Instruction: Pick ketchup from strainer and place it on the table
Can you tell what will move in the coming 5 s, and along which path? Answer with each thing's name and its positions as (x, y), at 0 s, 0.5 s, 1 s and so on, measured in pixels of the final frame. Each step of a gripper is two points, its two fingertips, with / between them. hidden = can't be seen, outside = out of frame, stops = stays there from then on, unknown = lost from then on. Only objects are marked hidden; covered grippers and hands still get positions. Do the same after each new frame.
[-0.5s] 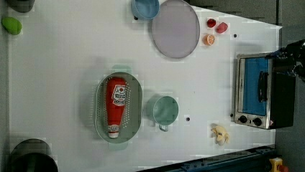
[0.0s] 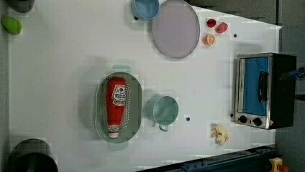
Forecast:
red ketchup bottle: (116, 105) (116, 105) (116, 105) (116, 105) (116, 105) (116, 105) (116, 105) (116, 106) (132, 110) (161, 94) (223, 64)
black robot gripper: (280, 77)/(295, 97) (229, 89)/(241, 104) (179, 100)/(188, 111) (128, 111)/(134, 118) (116, 114)/(125, 117) (111, 111)/(122, 113) (109, 104)/(122, 106) (107, 101)/(120, 102) (123, 103)/(135, 105) (151, 85)/(164, 88) (215, 55)/(227, 59)

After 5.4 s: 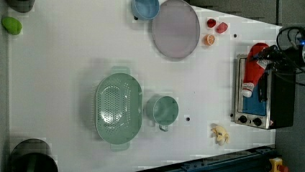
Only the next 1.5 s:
red ketchup bottle: (255, 67) (236, 80) (211, 86) (196, 87)
black robot gripper: (251, 58)/(261, 64) (232, 74)/(241, 78) (207, 79)/(216, 83) (196, 81)/(204, 84)

